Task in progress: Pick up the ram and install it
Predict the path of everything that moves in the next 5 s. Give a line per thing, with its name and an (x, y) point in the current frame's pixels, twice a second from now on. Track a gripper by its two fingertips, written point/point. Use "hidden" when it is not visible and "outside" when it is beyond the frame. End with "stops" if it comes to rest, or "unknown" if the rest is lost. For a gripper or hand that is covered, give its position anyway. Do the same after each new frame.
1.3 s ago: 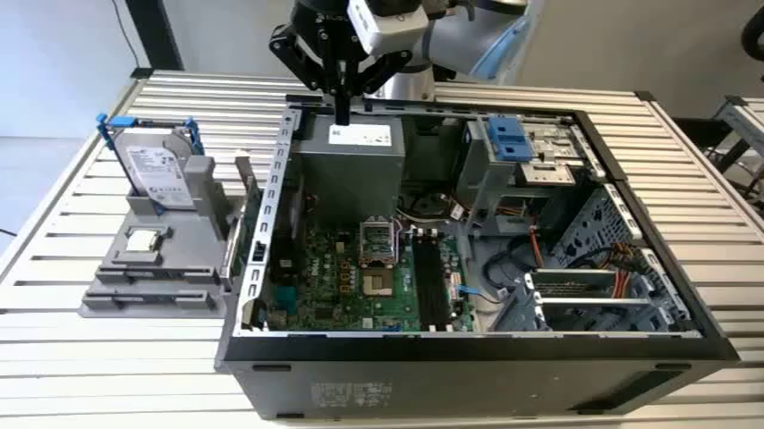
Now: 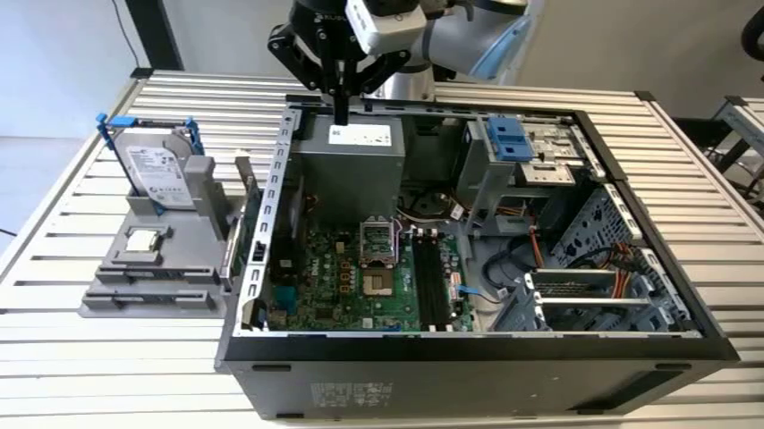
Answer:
gripper: (342, 119)/(342, 119) (338, 119)/(338, 119) (335, 119)/(335, 119) (331, 119)/(331, 119) (326, 119)/(326, 119) (321, 119)/(321, 119) (315, 119)/(315, 119) (308, 118)/(308, 118) (301, 118)/(301, 118) (295, 118)/(295, 118) (289, 118)/(289, 118)

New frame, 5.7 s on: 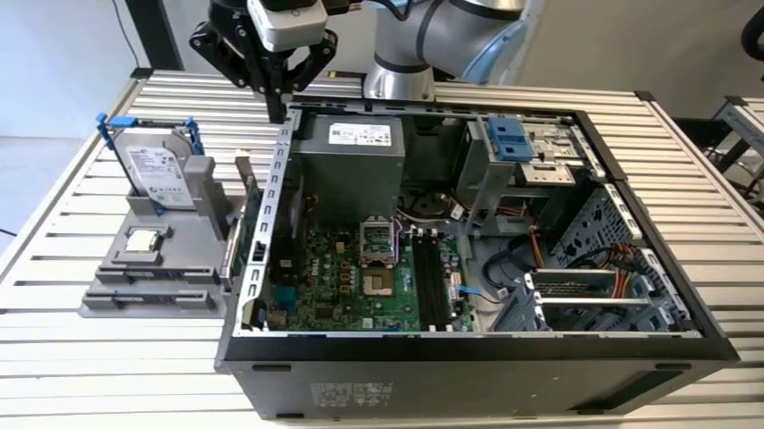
gripper: (279, 118)/(279, 118) (272, 117)/(272, 117) (264, 117)/(264, 117) (256, 117)/(256, 117) (249, 117)/(249, 117) (241, 116)/(241, 116) (233, 116)/(233, 116) (225, 116)/(225, 116) (218, 116)/(218, 116) (211, 116)/(211, 116) (205, 115)/(205, 115)

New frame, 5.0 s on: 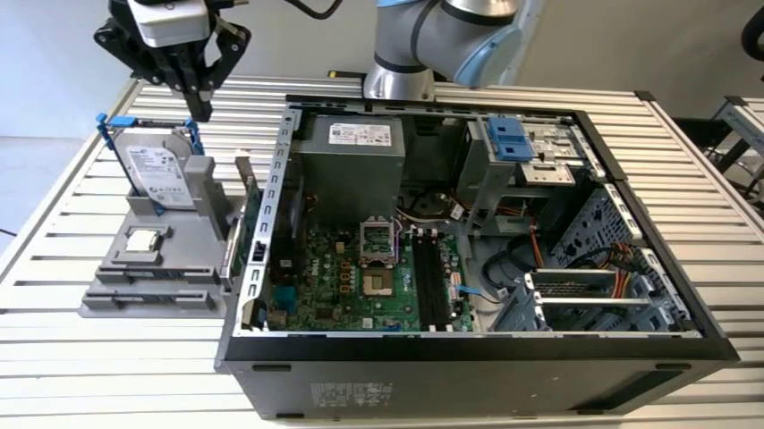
gripper: (205, 115)/(205, 115) (199, 115)/(199, 115) (193, 115)/(193, 115) (187, 115)/(187, 115) (177, 115)/(177, 115) (166, 114)/(166, 114) (156, 114)/(156, 114) (146, 114)/(146, 114) (137, 113)/(137, 113) (128, 113)/(128, 113) (121, 113)/(121, 113)

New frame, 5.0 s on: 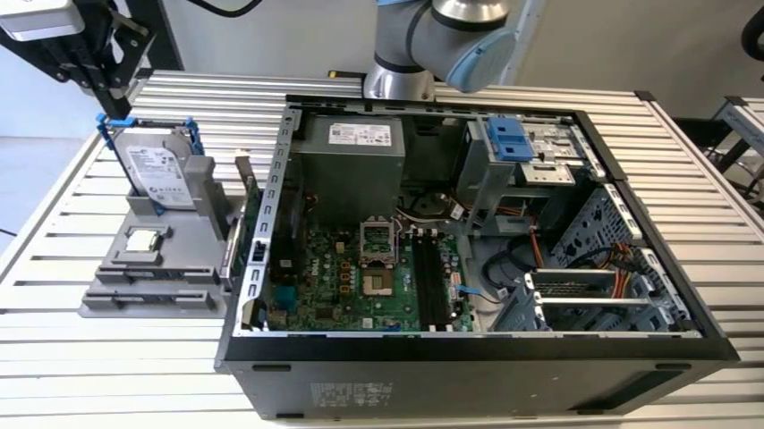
gripper: (121, 113)/(121, 113) (121, 113)/(121, 113) (118, 113)/(118, 113) (112, 113)/(112, 113) (104, 112)/(104, 112) (97, 113)/(97, 113) (92, 115)/(92, 115) (88, 117)/(88, 117) (83, 120)/(83, 120) (78, 124)/(78, 124) (73, 129)/(73, 129)

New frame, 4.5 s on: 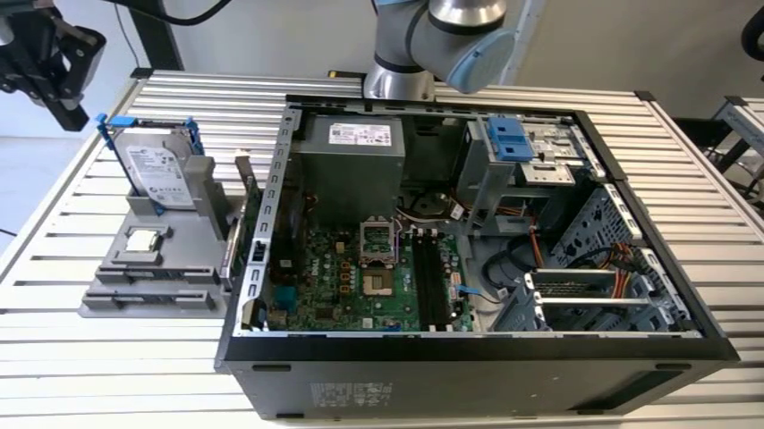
gripper: (78, 124)/(78, 124) (73, 129)/(73, 129) (68, 137)/(68, 137) (66, 144)/(66, 144) (70, 152)/(70, 152) (73, 159)/(73, 159) (75, 166)/(75, 166) (77, 171)/(77, 171) stops

